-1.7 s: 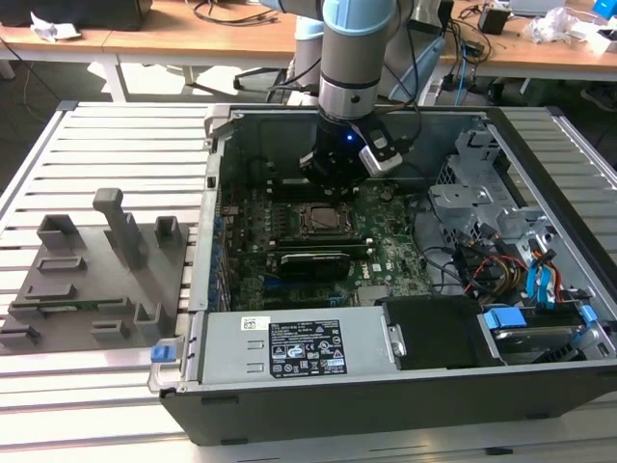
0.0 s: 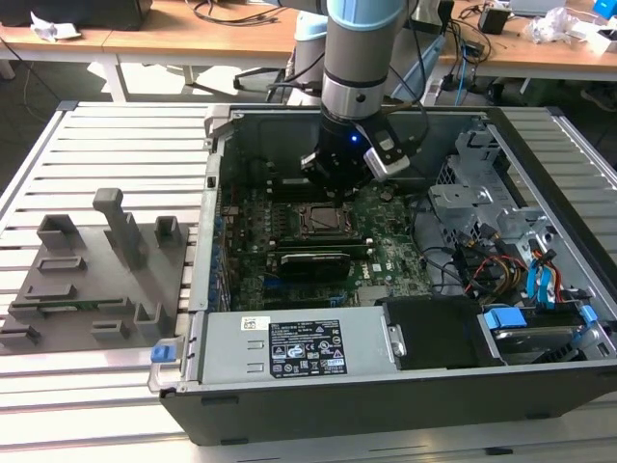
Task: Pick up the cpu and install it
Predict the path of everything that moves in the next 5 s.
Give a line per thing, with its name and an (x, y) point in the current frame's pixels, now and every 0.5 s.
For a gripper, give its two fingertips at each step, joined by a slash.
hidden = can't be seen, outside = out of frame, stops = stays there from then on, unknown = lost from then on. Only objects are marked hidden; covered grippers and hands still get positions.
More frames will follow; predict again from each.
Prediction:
gripper: (337, 207)/(337, 207) (338, 210)/(337, 210) (338, 211)/(338, 211) (339, 208)/(338, 208) (340, 204)/(339, 204) (340, 200)/(340, 200) (341, 195)/(341, 195) (343, 184)/(343, 184) stops

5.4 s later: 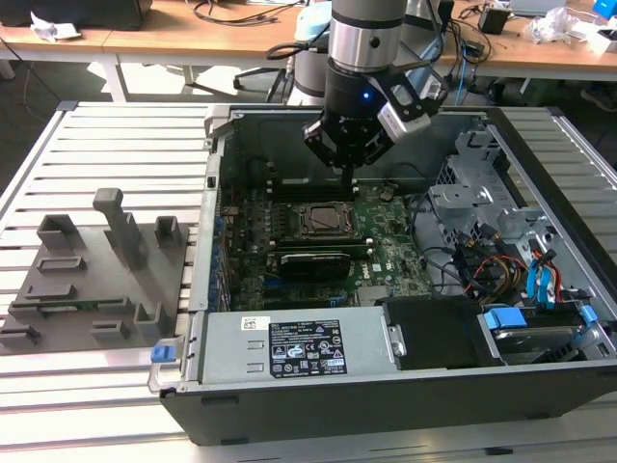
gripper: (344, 186)/(344, 186) (345, 191)/(345, 191) (346, 194)/(346, 194) (346, 195)/(346, 195) (347, 197)/(346, 197) (347, 197)/(346, 197) (346, 197)/(346, 197) (347, 204)/(347, 204) (347, 211)/(347, 211) stops

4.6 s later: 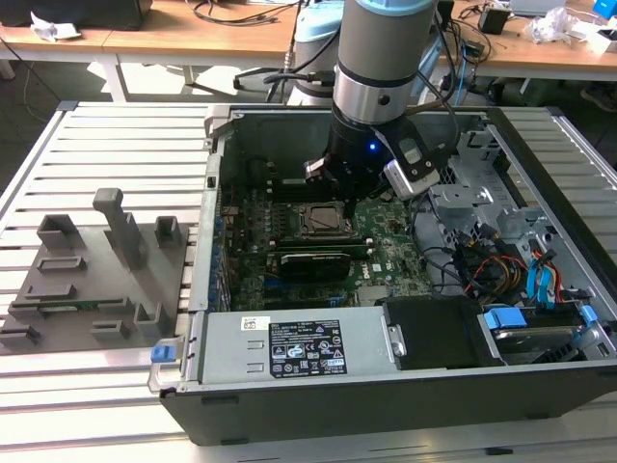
gripper: (347, 215)/(346, 215) (347, 215)/(346, 215) (347, 215)/(346, 215) (346, 219)/(345, 219) (345, 224)/(344, 224) (343, 226)/(343, 226) (343, 225)/(342, 225) (341, 226)/(341, 226) (337, 228)/(336, 228) (328, 230)/(328, 230) (324, 232)/(324, 232)

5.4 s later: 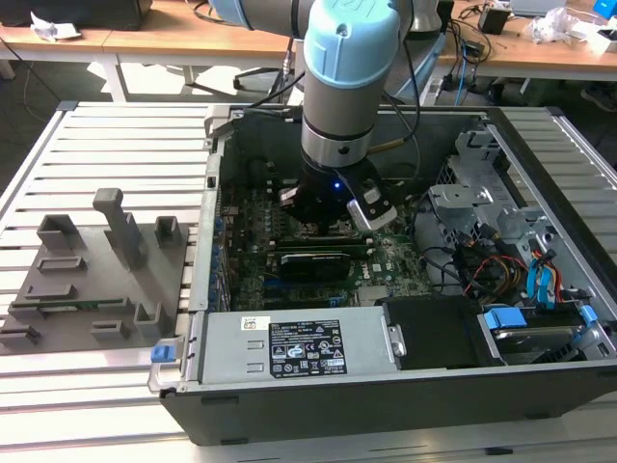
gripper: (321, 233)/(321, 233) (319, 234)/(318, 234) (314, 234)/(314, 234) (308, 235)/(308, 235) (299, 236)/(299, 236) (296, 237)/(295, 237) (295, 235)/(295, 235) (294, 237)/(294, 237) (295, 237)/(295, 237) (303, 229)/(302, 229) (315, 222)/(314, 222)

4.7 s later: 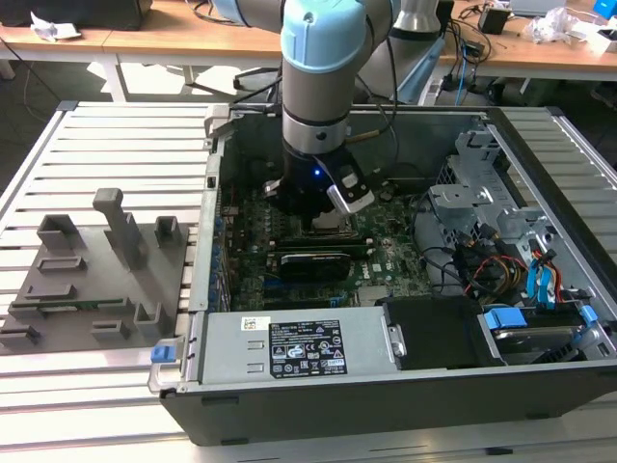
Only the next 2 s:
gripper: (307, 227)/(306, 227) (319, 221)/(318, 221) (328, 220)/(327, 220) (329, 214)/(329, 214) (331, 203)/(330, 203)

